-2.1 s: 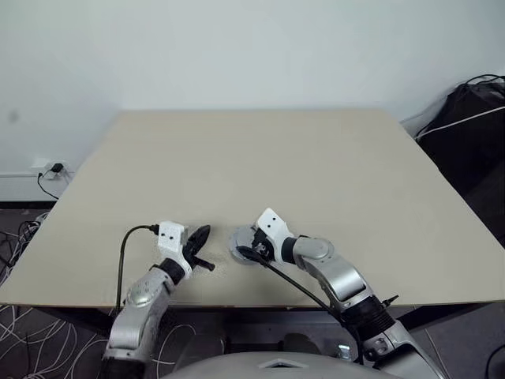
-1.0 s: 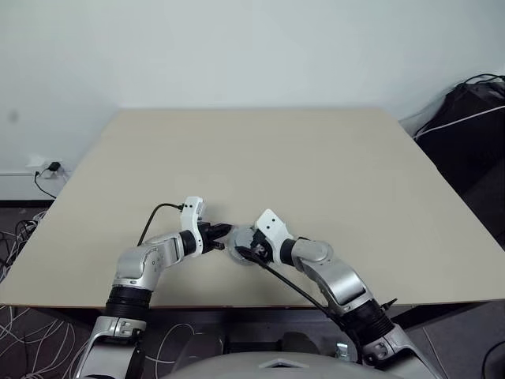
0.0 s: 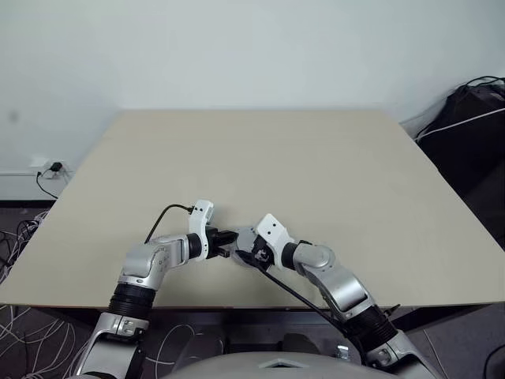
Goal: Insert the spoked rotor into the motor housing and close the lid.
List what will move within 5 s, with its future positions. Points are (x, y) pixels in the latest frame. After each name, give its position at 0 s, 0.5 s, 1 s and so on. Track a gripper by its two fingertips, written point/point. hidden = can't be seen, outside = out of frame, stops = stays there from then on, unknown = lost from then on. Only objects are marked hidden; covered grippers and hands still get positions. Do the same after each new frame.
gray round lid: (249, 243) (250, 244) (252, 244) (251, 244) (250, 244) (249, 243) (247, 240) (245, 240) (245, 239) (245, 231) (245, 219)
gray round motor housing: (249, 248) (250, 248) (252, 248) (251, 248) (250, 248) (249, 247) (247, 245) (245, 245) (245, 245) (245, 237) (245, 224)
left gripper: (238, 234)/(237, 237) (239, 234)/(237, 237) (240, 234)/(238, 237) (240, 234)/(238, 237) (239, 234)/(237, 237) (238, 234)/(236, 237) (234, 233)/(233, 236) (232, 232)/(230, 236) (232, 228)/(231, 231) (223, 223)/(223, 227) (206, 228)/(206, 233)
right gripper: (240, 251)/(256, 233) (247, 249)/(277, 232) (264, 245)/(297, 233) (261, 242)/(265, 247) (251, 245)/(258, 253) (251, 241)/(258, 252) (253, 236)/(260, 249) (252, 242)/(259, 252) (252, 241)/(259, 252) (255, 233)/(261, 245) (255, 220)/(260, 232)

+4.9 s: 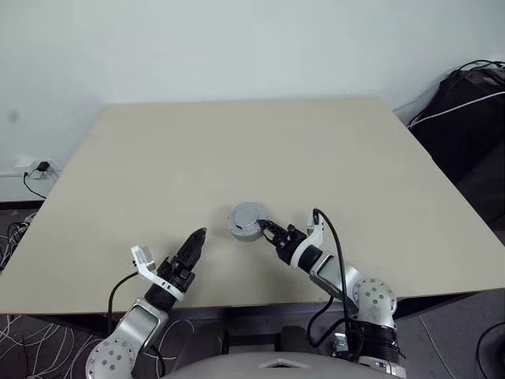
gray round lid: (249, 219) (233, 219) (223, 227) (218, 233) (218, 236) (207, 229) (181, 210) (178, 194) (185, 194) (179, 200) (182, 203)
gray round motor housing: (249, 224) (233, 225) (223, 232) (218, 238) (218, 240) (207, 233) (181, 213) (178, 197) (185, 197) (179, 205) (182, 208)
left gripper: (205, 228)/(205, 232) (210, 227)/(211, 234) (210, 226)/(211, 236) (213, 227)/(213, 239) (214, 229)/(213, 241) (203, 223)/(202, 235) (178, 204)/(178, 215) (176, 187)/(176, 198) (184, 185)/(183, 196) (183, 195)/(182, 206) (191, 229)/(196, 235)
right gripper: (257, 220)/(263, 232) (244, 221)/(250, 233) (234, 228)/(242, 240) (230, 233)/(238, 246) (236, 232)/(244, 243) (245, 228)/(256, 233) (259, 230)/(286, 214) (266, 239)/(293, 223) stops

